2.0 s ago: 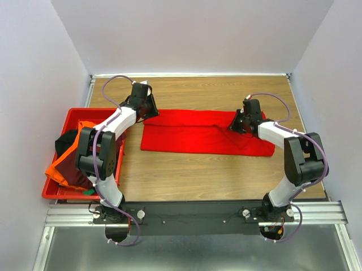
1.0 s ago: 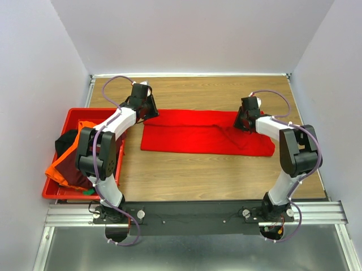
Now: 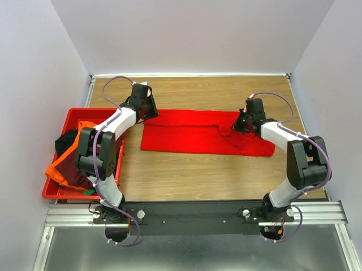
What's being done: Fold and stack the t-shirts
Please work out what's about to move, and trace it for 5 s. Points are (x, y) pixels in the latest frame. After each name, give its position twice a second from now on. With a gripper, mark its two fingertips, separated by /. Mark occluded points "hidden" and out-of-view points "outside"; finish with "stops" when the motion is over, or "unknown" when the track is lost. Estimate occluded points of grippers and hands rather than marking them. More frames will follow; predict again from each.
robot's left gripper: (155, 115)/(159, 114) (155, 115)/(159, 114) (157, 116)/(160, 115) (166, 122)/(172, 121) (197, 136)/(204, 138) (213, 141)/(221, 143) (214, 144)/(221, 147) (213, 145)/(220, 147) (213, 145)/(219, 147) (212, 145)/(219, 147) (206, 137)/(213, 138)
robot's right gripper: (232, 127)/(232, 127) (223, 133)/(223, 133) (219, 143)/(219, 143) (220, 145)/(225, 146) (238, 152)/(244, 155) (242, 160)/(248, 163) (242, 157)/(247, 160) (245, 158)/(245, 158) (249, 155)/(249, 155) (251, 154)/(251, 154) (240, 140)/(240, 140)

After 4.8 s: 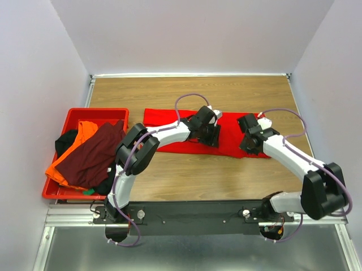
robot's left gripper: (211, 144)/(218, 146) (199, 129)/(206, 130) (196, 131)/(203, 132) (195, 131)/(202, 132) (196, 132)/(203, 133) (197, 132)/(203, 134) (185, 131)/(192, 132) (176, 137)/(181, 138) (196, 151)/(200, 152) (202, 136)/(209, 138) (184, 148)/(188, 150)
robot's right gripper: (246, 149)/(246, 149) (234, 133)/(234, 133) (231, 127)/(231, 127) (224, 123)/(224, 123) (229, 127)/(229, 127) (242, 151)/(242, 151) (241, 139)/(250, 145) (244, 127)/(251, 133) (227, 96)/(236, 100) (219, 92)/(232, 95) (224, 102)/(237, 106)

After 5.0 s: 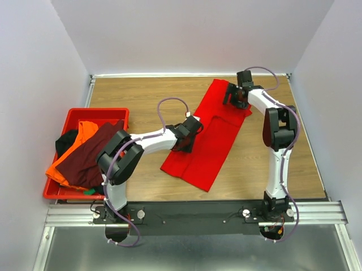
red t-shirt: (209, 137) (216, 138) (216, 142) stops
robot's left gripper: (184, 149)/(189, 150) (197, 160)/(202, 161) (198, 168)/(204, 170) (183, 123)/(190, 124) (166, 107)/(173, 108) (163, 109)/(170, 109) (164, 111)/(170, 111) (164, 111)/(171, 111) (165, 111)/(172, 112) stops
robot's right gripper: (224, 103)/(237, 107) (218, 99)/(231, 101) (211, 103)/(225, 103) (239, 96)/(246, 99) (234, 104)/(238, 106) (235, 103)/(235, 103) (235, 98)/(236, 98) (237, 102)/(238, 102) (235, 100)/(235, 100) (212, 99)/(213, 99) (239, 105)/(243, 108)

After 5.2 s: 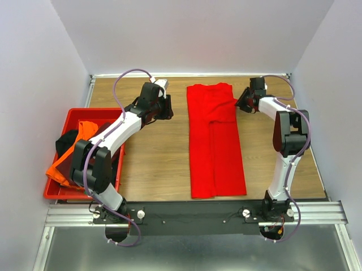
robot's right gripper: (236, 105)/(240, 108) (234, 105)/(235, 106) (232, 105)/(232, 105) (212, 107)/(212, 107) (204, 104)/(204, 104) (205, 107)/(208, 108) (211, 107)/(215, 108) (210, 107)/(217, 108) (222, 103)/(222, 103) (234, 99)/(235, 100) (234, 107)/(239, 110)

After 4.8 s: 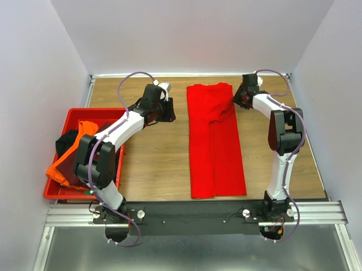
robot's left gripper: (168, 117)/(175, 117) (181, 117)/(188, 118) (210, 115)/(216, 116) (219, 113)/(224, 114) (221, 115)/(225, 116) (222, 116)/(224, 117) (222, 117)/(222, 117) (224, 113)/(224, 113) (222, 119)/(222, 119) (225, 118)/(225, 118) (220, 116)/(220, 117)
robot's right gripper: (234, 101)/(239, 104) (232, 106)/(237, 109) (229, 96)/(234, 99) (230, 95)/(235, 98) (231, 94)/(236, 97) (230, 96)/(235, 99) (230, 97)/(234, 99) (231, 97)/(231, 97) (232, 92)/(232, 92) (236, 94)/(236, 94) (239, 95)/(244, 97)

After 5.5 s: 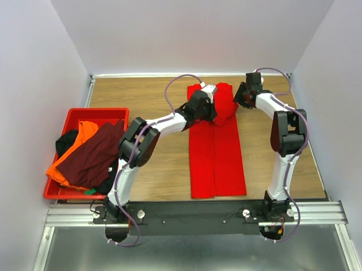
robot's left gripper: (215, 114)/(215, 114) (210, 109)/(210, 109) (208, 113)/(208, 113) (206, 112)/(206, 112) (201, 113)/(201, 113) (193, 113)/(193, 113) stops
robot's right gripper: (234, 101)/(241, 104) (236, 104)/(238, 105) (237, 95)/(237, 95) (224, 91)/(224, 91) (215, 90)/(215, 90) (210, 97)/(217, 98) (220, 101)/(224, 102) (220, 107)/(224, 108) (223, 113)/(224, 113) (226, 113)/(226, 113) (236, 115)/(236, 115)

